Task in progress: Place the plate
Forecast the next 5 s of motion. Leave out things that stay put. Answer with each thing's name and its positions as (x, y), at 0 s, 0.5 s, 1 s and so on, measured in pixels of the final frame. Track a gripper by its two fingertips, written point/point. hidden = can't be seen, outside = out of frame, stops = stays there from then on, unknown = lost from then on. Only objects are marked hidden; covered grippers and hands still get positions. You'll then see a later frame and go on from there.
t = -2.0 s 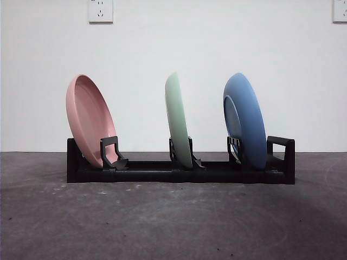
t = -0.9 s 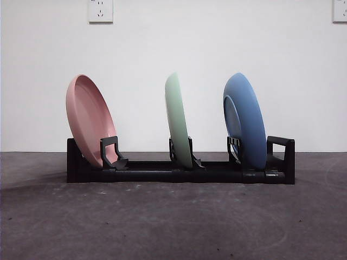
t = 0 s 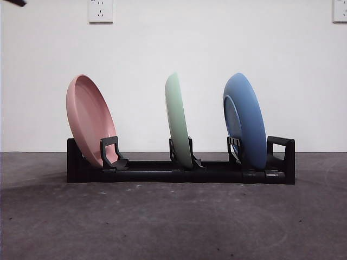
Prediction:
blue plate: (245, 121) (245, 121) (245, 121) (245, 121) (245, 121) (244, 117) (247, 84) (257, 34) (266, 28) (269, 66) (234, 136)
left gripper: (25, 5)/(62, 0) (11, 16)/(51, 0) (6, 4)/(46, 0) outside outside outside outside outside outside outside outside
right gripper: outside outside (278, 1)/(306, 5) (238, 17)/(270, 46) (221, 58)/(251, 81) (225, 76)/(238, 81) (233, 42)/(237, 43) (239, 5)/(242, 8) outside (238, 22)/(245, 18) (189, 125)/(196, 120)

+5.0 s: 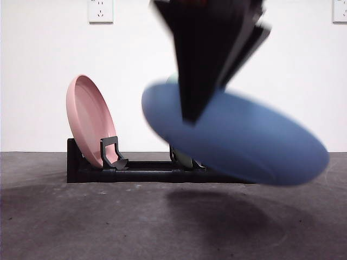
blue plate: (235, 134) (196, 186) (187, 207) (183, 216) stops
left gripper: outside outside outside outside outside (13, 42)/(59, 6) (23, 39)/(70, 25) (48, 49)/(91, 59) (58, 62)/(96, 81) (59, 67)/(90, 86) (66, 75)/(84, 88)
right gripper: (190, 122)/(198, 117) (148, 196)/(154, 189) (128, 201)/(151, 192) (115, 83)/(180, 95) (192, 0)/(242, 25) outside outside outside outside outside outside

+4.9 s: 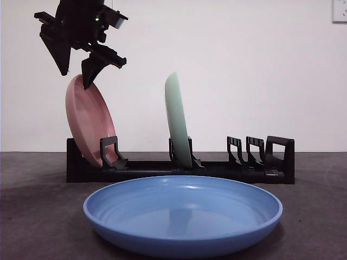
pink plate: (91, 121) (89, 121) (87, 110) (95, 70) (97, 39) (109, 5) (100, 0) (115, 22) (149, 107) (186, 169) (183, 194)
left gripper: (65, 75)/(86, 89) (71, 77)/(79, 83) (76, 66)/(80, 70) (73, 31)/(78, 35) (66, 4)/(71, 5) outside outside outside (107, 106)/(114, 100) (127, 145)/(133, 142) (124, 168)/(130, 165)

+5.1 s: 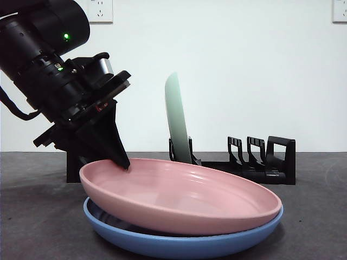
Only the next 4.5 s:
green plate: (178, 120) (178, 120) (178, 120) (178, 120) (178, 120) (178, 120) (178, 120) (180, 99) (243, 50) (234, 50)
left gripper: (123, 171)/(128, 168) (115, 169)/(159, 136) (79, 75)/(126, 25) outside outside outside outside outside outside outside
right gripper: outside outside outside outside (204, 7)/(231, 33) (172, 32)/(194, 63) (169, 65)/(180, 75) (173, 53)/(178, 56) outside (171, 5)/(178, 3)

